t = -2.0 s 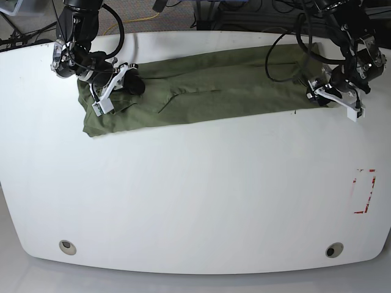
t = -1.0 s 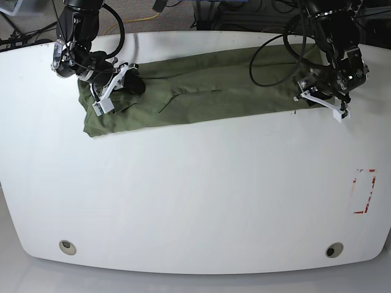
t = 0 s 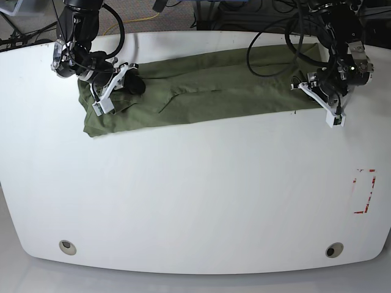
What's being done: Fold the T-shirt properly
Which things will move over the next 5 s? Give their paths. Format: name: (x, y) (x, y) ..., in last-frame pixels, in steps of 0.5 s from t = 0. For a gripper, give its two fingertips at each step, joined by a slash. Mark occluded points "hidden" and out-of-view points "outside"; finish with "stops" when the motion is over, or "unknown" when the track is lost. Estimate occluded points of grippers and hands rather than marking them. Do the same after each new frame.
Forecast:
robot's left gripper: (315, 103)/(312, 103) (344, 98)/(321, 103) (333, 92)/(310, 97) (320, 94)/(297, 99) (310, 94)/(299, 98) (313, 102)/(310, 102) (321, 94)/(306, 96) (336, 110)/(318, 116) (330, 109)/(314, 118) (324, 117)/(321, 119) (323, 114)/(322, 115)

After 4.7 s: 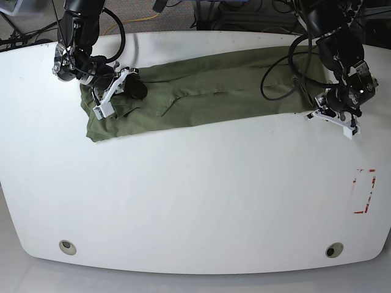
olive green T-shirt: (205, 92) (205, 91) (205, 91) (204, 92) (199, 94) (192, 97) (185, 98) stops
robot's left gripper: (323, 117)/(322, 117) (327, 113)/(326, 113) (322, 118)/(321, 118) (311, 113)/(310, 112) (283, 112)/(283, 112) (241, 127)/(241, 126) (218, 123)/(217, 123) (199, 124)/(199, 123) (194, 128)/(194, 127) (187, 141)/(177, 126) (223, 114)/(215, 97)

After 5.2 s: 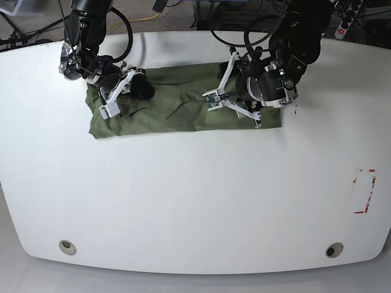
olive green T-shirt: (185, 99) (185, 99) (185, 99) (180, 100) (180, 100) (180, 100) (180, 100) (180, 100) (179, 102) (174, 104) (170, 105)
robot's left gripper: (224, 101)/(218, 83) (237, 98)/(234, 87) (229, 98)/(228, 97) (204, 97)/(204, 96) (208, 98)/(202, 80) (213, 118)/(203, 101) (219, 94)/(215, 86) (197, 83)/(196, 74) (244, 122)/(240, 114) (256, 99)/(251, 93) (254, 112)/(248, 105)
robot's right gripper: (149, 95)/(147, 96) (149, 95)/(147, 96) (149, 95)/(147, 95) (149, 94)/(147, 95) (149, 95)/(148, 95) (149, 95)/(148, 95) (149, 95)/(148, 95) (149, 94)/(148, 95) (148, 96)/(147, 96) (143, 105)/(124, 109) (100, 133)/(83, 133)

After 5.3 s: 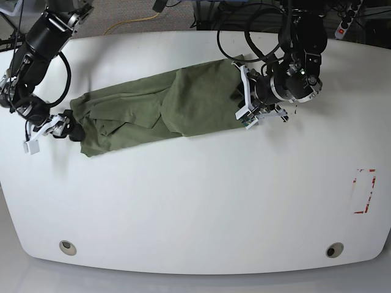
olive green T-shirt: (169, 106) (182, 106) (193, 106) (199, 107) (198, 107) (186, 111) (181, 117) (187, 121) (189, 121) (195, 121) (205, 116)
robot's left gripper: (240, 111)/(234, 105) (239, 105)/(233, 99) (273, 116)/(268, 110) (275, 116)/(270, 111) (275, 116)/(270, 110) (257, 122)/(252, 116) (222, 127)/(217, 122) (221, 127)/(216, 122) (221, 127)/(216, 122) (251, 153)/(245, 149) (309, 141)/(303, 137)
robot's right gripper: (83, 140)/(68, 137) (72, 142)/(60, 136) (94, 121)/(80, 117) (129, 118)/(115, 115) (139, 128)/(128, 126) (119, 132)/(117, 132) (153, 146)/(151, 147) (193, 144)/(191, 145) (216, 142)/(201, 149) (217, 139)/(198, 149) (233, 102)/(215, 115)

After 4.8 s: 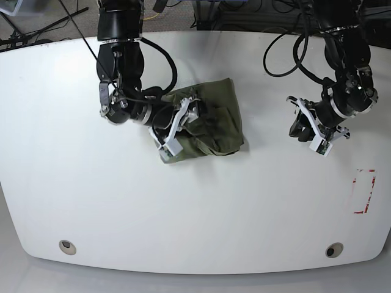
olive green T-shirt: (199, 120) (216, 107) (218, 105) (218, 104) (215, 103) (205, 107) (216, 112) (216, 112) (219, 113) (228, 112) (233, 109)
robot's left gripper: (299, 143)/(292, 139) (306, 140)/(299, 136) (265, 137)/(259, 131) (222, 107)/(217, 100) (230, 97)/(225, 90) (238, 102)/(234, 96) (254, 144)/(250, 137) (234, 123)/(229, 116) (234, 105)/(229, 99) (264, 118)/(259, 111) (250, 105)/(245, 98)
robot's right gripper: (216, 121)/(197, 131) (259, 93)/(242, 111) (217, 117)/(198, 135) (207, 152)/(190, 162) (216, 145)/(210, 149) (185, 141)/(179, 144) (177, 125)/(170, 130) (180, 131)/(173, 137) (177, 110)/(170, 114) (198, 102)/(191, 107) (206, 138)/(199, 143)

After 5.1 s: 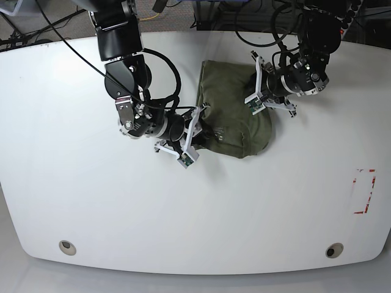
olive green T-shirt: (233, 109) (233, 107) (233, 107) (233, 107) (234, 109) (280, 120) (349, 116) (388, 103) (390, 95) stops
robot's left gripper: (251, 101)/(246, 95) (251, 97)/(246, 91) (241, 118)/(236, 111) (245, 145)/(220, 136) (239, 130)/(215, 124) (287, 140)/(265, 131) (353, 136)/(336, 123) outside/(381, 110) (373, 148)/(355, 136) (312, 134)/(289, 130) (293, 70)/(268, 67)
robot's right gripper: (209, 139)/(202, 144) (196, 162)/(189, 166) (174, 170)/(167, 174) (156, 154)/(149, 157) (156, 155)/(149, 159) (157, 156)/(150, 160) (157, 150)/(150, 154) (158, 148)/(151, 151) (150, 148)/(142, 153) (127, 132)/(119, 135) (115, 75)/(107, 78)

